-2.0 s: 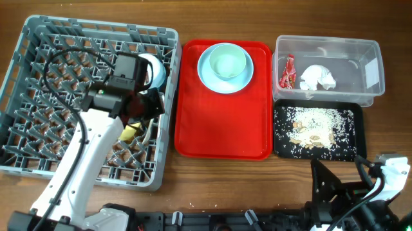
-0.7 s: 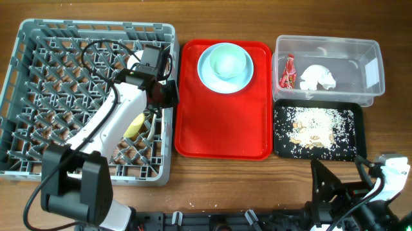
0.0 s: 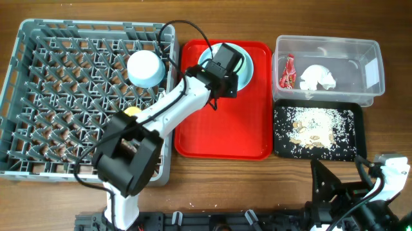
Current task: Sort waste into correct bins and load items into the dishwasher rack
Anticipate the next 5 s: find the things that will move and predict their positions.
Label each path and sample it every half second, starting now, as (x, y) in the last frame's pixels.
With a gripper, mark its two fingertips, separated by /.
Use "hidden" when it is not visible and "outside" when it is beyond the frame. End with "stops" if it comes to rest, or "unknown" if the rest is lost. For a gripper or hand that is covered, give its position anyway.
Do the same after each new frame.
pale green bowl: (227, 62) (223, 76) hidden hidden hidden (123, 77) (121, 75) (118, 71) (112, 71) (101, 74) (95, 76)
light blue plate: (225, 68) (218, 85) (214, 93) stops
robot's left gripper: (226, 85)/(226, 85) (212, 105)/(212, 105) (221, 87)/(234, 89) (231, 90)/(231, 90) (175, 53)/(175, 53) (119, 59)/(119, 59) (124, 65)/(124, 65) (123, 65)/(123, 65) (106, 58)/(106, 57) (67, 107)/(58, 79) (81, 81)/(89, 59)

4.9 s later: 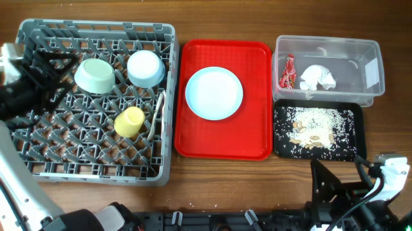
light blue plate: (214, 93) (214, 93) (210, 93) (190, 96) (169, 98) (156, 95) (156, 92) (162, 97) (164, 98) (158, 92) (128, 85)
robot's left gripper: (70, 83)/(77, 58) (108, 83)/(121, 74) (227, 92)/(244, 95) (236, 106)/(241, 108) (194, 75)/(194, 75) (165, 74)/(165, 74) (156, 77)/(156, 77) (136, 78)/(152, 61) (158, 91)/(184, 88) (167, 96)/(168, 95) (101, 74)/(102, 73)

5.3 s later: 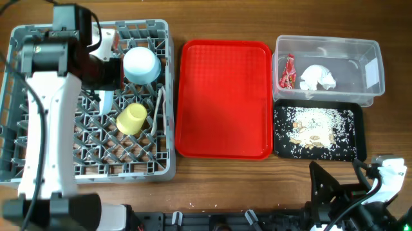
light blue plate: (107, 82) (104, 106) (106, 117) (106, 117) hidden hidden hidden hidden hidden hidden hidden
robot's left gripper: (114, 80)/(117, 80) (112, 102)/(114, 101) (98, 112)/(132, 109) (149, 68)/(170, 68) (163, 68)/(179, 67) (169, 80)/(170, 80) (172, 83)/(172, 83) (160, 75)/(192, 75) (149, 60)/(185, 56) stops
robot's right gripper: (312, 163)/(352, 161) (312, 163)/(352, 161) (312, 163)/(352, 161) (312, 163)/(352, 161) (312, 163)/(352, 161) (312, 163)/(352, 161) (312, 163)/(352, 161) (312, 163)/(352, 161) (312, 163)/(353, 160) (308, 128)/(355, 111) (285, 120)/(317, 116)

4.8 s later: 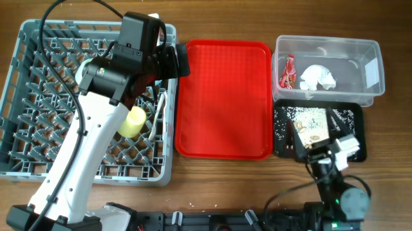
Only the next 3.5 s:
robot's left gripper: (150, 61)/(186, 57) (150, 61)/(186, 57) (148, 64)/(184, 60) (73, 139)/(111, 128) (84, 113)/(118, 118) (104, 112)/(134, 115) (116, 122)/(147, 122) (122, 121)/(153, 125)
robot's right gripper: (289, 119)/(325, 107) (287, 120)/(318, 116) stops

